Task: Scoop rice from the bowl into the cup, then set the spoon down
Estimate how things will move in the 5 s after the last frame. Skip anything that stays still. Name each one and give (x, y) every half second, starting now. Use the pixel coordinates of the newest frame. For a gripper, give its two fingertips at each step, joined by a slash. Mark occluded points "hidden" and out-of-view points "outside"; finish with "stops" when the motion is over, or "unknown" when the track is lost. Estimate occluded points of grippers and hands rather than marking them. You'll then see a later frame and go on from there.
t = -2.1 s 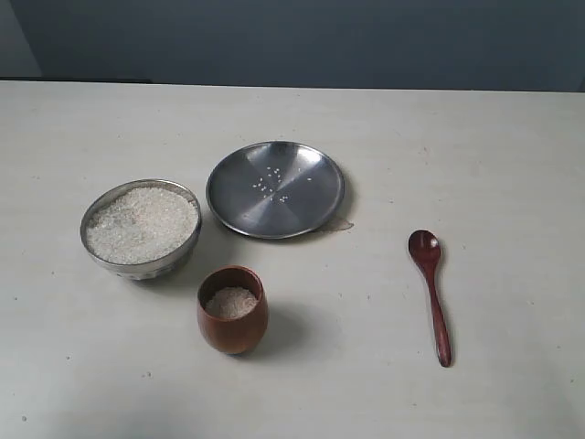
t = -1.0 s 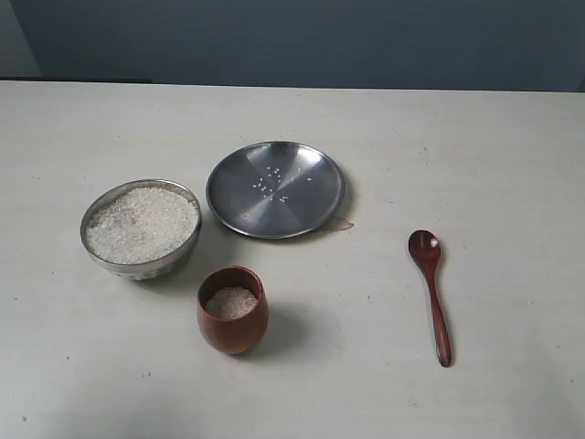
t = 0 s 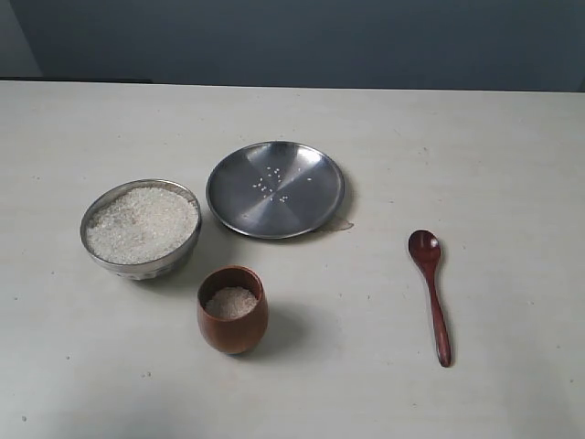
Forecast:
dark red wooden spoon: (431, 296) (431, 296) (431, 296) (431, 296) (431, 296) (431, 296) (431, 296) (431, 296) (431, 296) (428, 289) (418, 252)
robot's right gripper: outside outside outside outside outside (567, 235)/(567, 235) (479, 309)/(479, 309) (443, 315)/(443, 315) (428, 324)/(450, 320) (429, 346)/(451, 342) (430, 341)/(445, 338)

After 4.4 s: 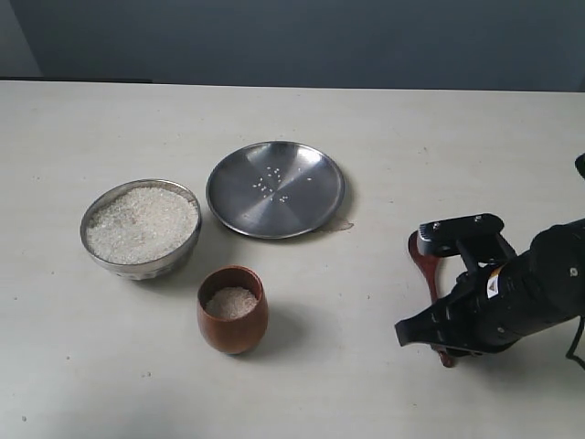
dark red wooden spoon: (431, 296) (420, 259) (409, 222) (364, 193) (302, 182) (249, 190) (196, 198) hidden (199, 200) hidden hidden
robot's right gripper: (429, 343)/(451, 339) (430, 342)/(444, 339) (434, 296)/(449, 291) (375, 227)/(389, 216) (310, 213)/(320, 199) (231, 194)/(234, 178) (225, 203)/(225, 187) (240, 200)/(243, 184) (246, 204)/(246, 187) (257, 192)/(255, 176) (268, 204)/(265, 188)

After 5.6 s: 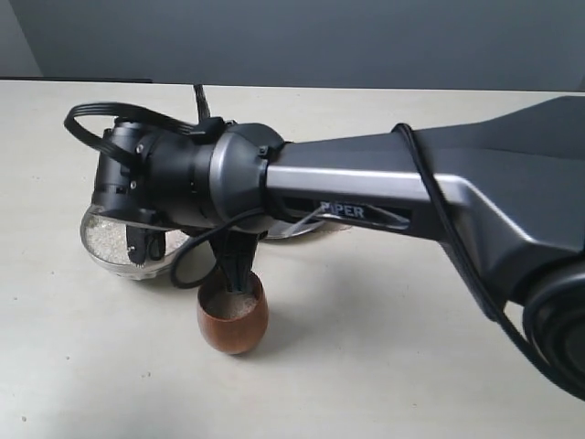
dark red wooden spoon: (207, 232) (223, 222) (222, 227) (212, 219) (203, 208) (198, 219) (194, 227) hidden (280, 160) (370, 253) (375, 292)
robot's right gripper: (263, 226)/(261, 210) (269, 238)/(270, 222) (269, 250)/(271, 234) (235, 240)/(240, 225) (253, 222)/(256, 207) (252, 224)/(255, 209) (236, 234)/(238, 218) (234, 231)/(236, 216) (292, 189)/(306, 180) (414, 317)/(426, 308) (389, 340)/(402, 333)

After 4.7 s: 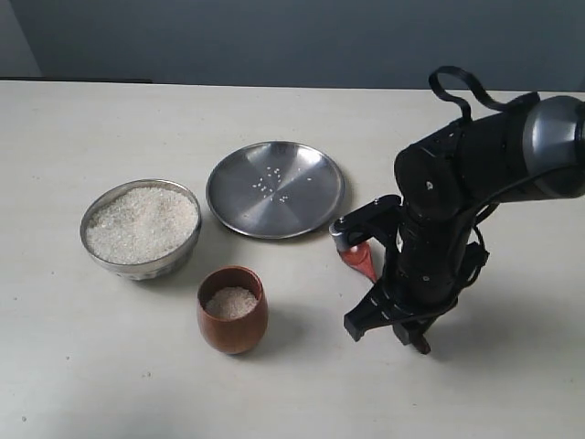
dark red wooden spoon: (382, 294) (371, 291) (374, 289) (372, 286) (373, 286) (371, 284) (371, 284) (371, 284) (371, 284) (371, 284) (376, 282)
robot's right gripper: (400, 340)/(413, 332) (386, 337)/(398, 329) (390, 328)/(408, 315) (385, 309)/(405, 297) (387, 335)/(406, 323) (399, 320)/(419, 311) (397, 317)/(417, 307) (396, 322)/(415, 310) (395, 320)/(414, 308) (388, 323)/(420, 303) (396, 328)/(415, 317)

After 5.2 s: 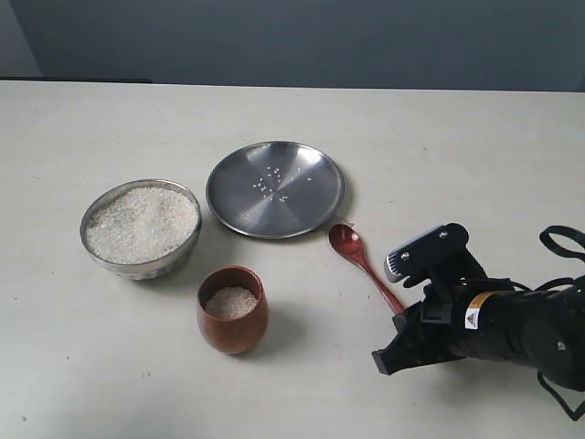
dark red wooden spoon: (378, 281) (345, 209) (270, 159) hidden hidden hidden hidden hidden hidden (186, 230) (183, 233)
robot's right gripper: (398, 327)/(411, 320) (370, 256)/(383, 248) (316, 190)/(325, 174) (269, 202)/(269, 184) (233, 211)/(231, 193) (177, 236)/(179, 218) (223, 226)/(227, 210) (232, 236)/(235, 219) (207, 252)/(211, 235) (218, 249)/(224, 233) (213, 256)/(222, 241)

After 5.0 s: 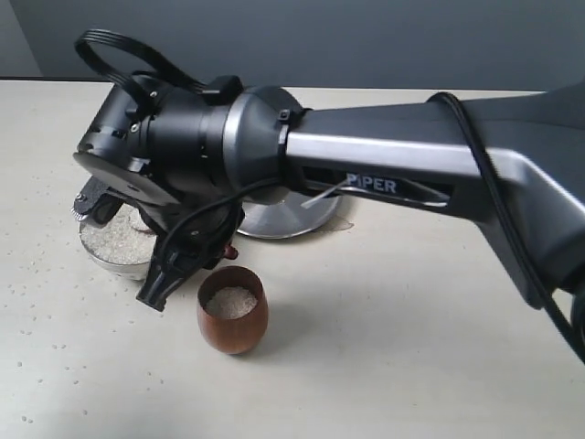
dark red wooden spoon: (183, 233) (184, 217) (182, 211) (185, 198) (235, 223) (303, 268) (303, 296) (317, 285) (318, 279) stops
robot's right gripper: (213, 256)/(222, 241) (214, 239)/(225, 225) (210, 238)/(223, 225) (211, 223)/(224, 209) (274, 254)/(286, 239) (345, 309)/(357, 292) (353, 333)/(362, 314) (368, 320)/(376, 300) (371, 312)/(378, 292) (375, 307)/(379, 287) (379, 296)/(381, 275)

